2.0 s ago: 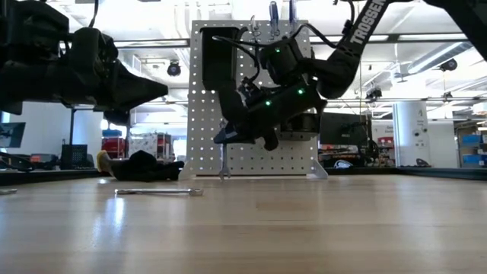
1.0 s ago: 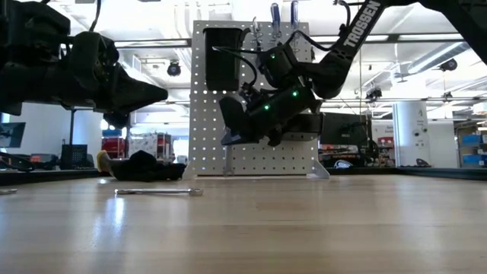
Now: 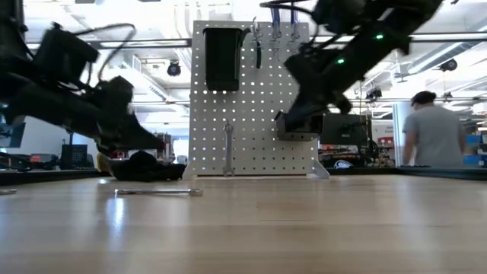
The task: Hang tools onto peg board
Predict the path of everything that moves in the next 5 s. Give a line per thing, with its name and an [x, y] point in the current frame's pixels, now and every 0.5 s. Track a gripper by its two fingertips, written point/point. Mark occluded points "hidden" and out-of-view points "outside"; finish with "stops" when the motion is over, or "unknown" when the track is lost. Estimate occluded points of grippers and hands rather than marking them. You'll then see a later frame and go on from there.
robot's left gripper: [165, 147]/[165, 147] [179, 174]/[179, 174] [181, 185]/[181, 185] [181, 184]/[181, 184] [186, 180]/[186, 180] [162, 162]/[162, 162] [158, 177]/[157, 175] [169, 194]/[164, 192] [168, 205]/[163, 205] [161, 200]/[154, 199] [162, 199]/[154, 199]
robot's right gripper: [286, 121]/[286, 121] [320, 119]/[320, 119] [321, 124]/[321, 124] [322, 124]/[322, 124] [322, 124]/[322, 124] [321, 122]/[321, 122] [310, 112]/[316, 115] [309, 112]/[317, 118] [313, 118]/[321, 124] [313, 117]/[320, 123] [301, 124]/[309, 130]

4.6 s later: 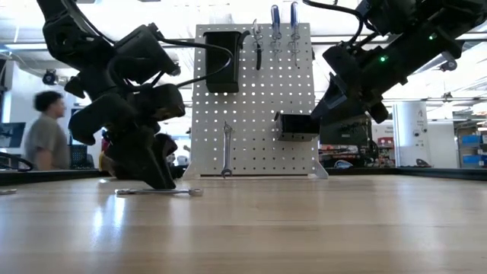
silver combination wrench: [159, 192] [159, 192] [159, 192] [159, 192] [159, 192] [153, 192] [181, 190] [196, 188] [197, 189] [197, 189] [212, 188]
robot's left gripper: [160, 200]/[152, 199] [165, 197]/[157, 197] [181, 185]/[177, 183] [214, 157]/[212, 156] [158, 179]/[150, 178] [130, 204]/[119, 207] [157, 198]/[157, 198] [185, 157]/[185, 157] [192, 144]/[192, 144] [174, 163]/[173, 163] [172, 167]/[172, 167]
robot's right gripper: [312, 117]/[320, 123] [290, 123]/[298, 130] [280, 130]/[284, 133] [299, 151]/[301, 154] [307, 160]/[309, 162] [308, 164]/[310, 166] [270, 128]/[271, 129] [274, 134]/[275, 135] [253, 152]/[253, 154] [228, 203]/[226, 202] [239, 198]/[239, 198]

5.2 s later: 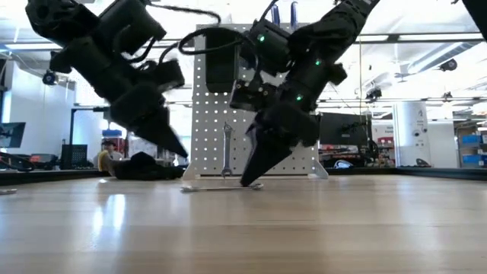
silver combination wrench: [222, 188] [224, 187] [224, 187] [222, 187] [230, 186] [235, 185] [238, 185] [240, 185] [240, 185] [239, 185] [236, 186]
robot's left gripper: [186, 156]/[186, 156] [211, 135]/[211, 133] [206, 140]/[208, 139] [203, 144]/[205, 142] [197, 143]/[199, 143] [192, 150]/[194, 150] [198, 176]/[199, 176] [208, 200]/[209, 199] [208, 201]/[209, 200] [214, 188]/[216, 186] [212, 188]/[214, 187]
robot's right gripper: [244, 182]/[244, 182] [254, 145]/[254, 145] [261, 169]/[256, 165] [258, 194]/[252, 190] [257, 191]/[257, 191] [263, 170]/[263, 170] [274, 178]/[271, 176] [274, 187]/[270, 183] [265, 178]/[265, 174] [259, 182]/[258, 180] [266, 188]/[264, 188]

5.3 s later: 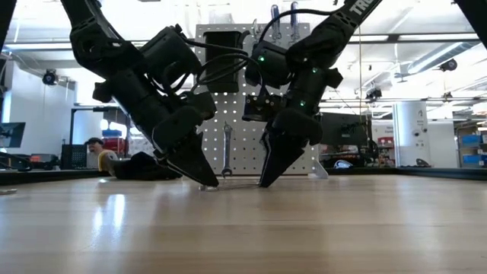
silver combination wrench: [231, 186] [230, 188] [231, 186] [234, 184] [247, 184] [259, 187] [259, 187] [258, 187] [253, 188] [250, 187] [239, 183]
robot's left gripper: [212, 188]/[214, 187] [211, 188]/[214, 187] [210, 188]/[212, 188] [210, 189]/[211, 189] [209, 189]/[211, 189] [220, 181]/[221, 180] [224, 168]/[226, 166] [226, 166]/[227, 164] [226, 166]/[227, 164] [226, 166]/[227, 164] [224, 168]/[229, 160]
robot's right gripper: [267, 190]/[266, 189] [267, 177]/[267, 177] [246, 170]/[246, 169] [254, 190]/[253, 189] [265, 185]/[265, 185] [275, 190]/[275, 190] [277, 180]/[277, 180] [273, 180]/[273, 180] [266, 176]/[266, 176] [261, 185]/[261, 185] [260, 193]/[260, 193]

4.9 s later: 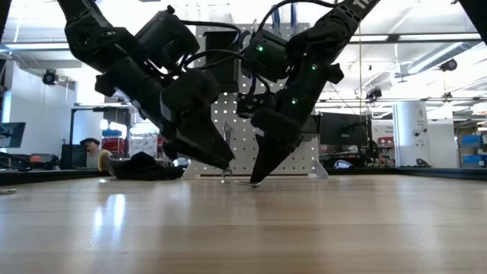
robot's left gripper: [227, 165]/[230, 159] [219, 196]/[227, 186] [232, 205]/[236, 200] [233, 197]/[234, 195] [223, 190]/[230, 177] [223, 198]/[237, 183] [228, 197]/[236, 190] [232, 208]/[239, 203] [235, 206]/[235, 206] [199, 177]/[201, 176] [205, 181]/[207, 179]
robot's right gripper: [260, 193]/[260, 193] [252, 189]/[252, 189] [250, 188]/[250, 188] [257, 193]/[257, 193] [264, 194]/[264, 194] [263, 192]/[263, 192] [262, 192]/[262, 192] [261, 191]/[261, 191] [260, 190]/[260, 190] [259, 181]/[259, 181] [251, 156]/[251, 156]

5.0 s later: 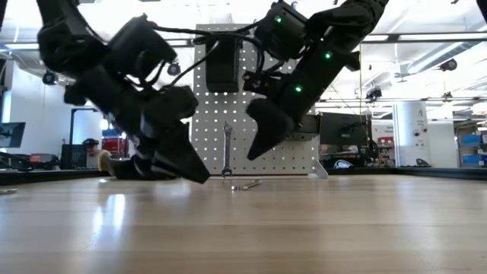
silver combination wrench: [247, 186] [247, 186] [247, 186] [243, 184] [240, 184] [238, 184] stops
robot's left gripper: [205, 181]/[207, 179] [208, 168]/[210, 163] [207, 171]/[209, 166] [205, 173]/[207, 169] [207, 171]/[209, 167] [210, 169]/[212, 165] [219, 161]/[221, 158] [214, 155]/[215, 153] [207, 151]/[209, 150] [206, 166]/[210, 165] [216, 181]/[223, 183]
robot's right gripper: [251, 156]/[251, 156] [263, 162]/[259, 158] [265, 177]/[252, 167] [271, 190]/[261, 183] [281, 185]/[277, 183] [277, 186]/[269, 184] [284, 195]/[279, 194] [285, 191]/[285, 191] [283, 160]/[283, 160] [281, 164]/[281, 164] [278, 163]/[278, 163]

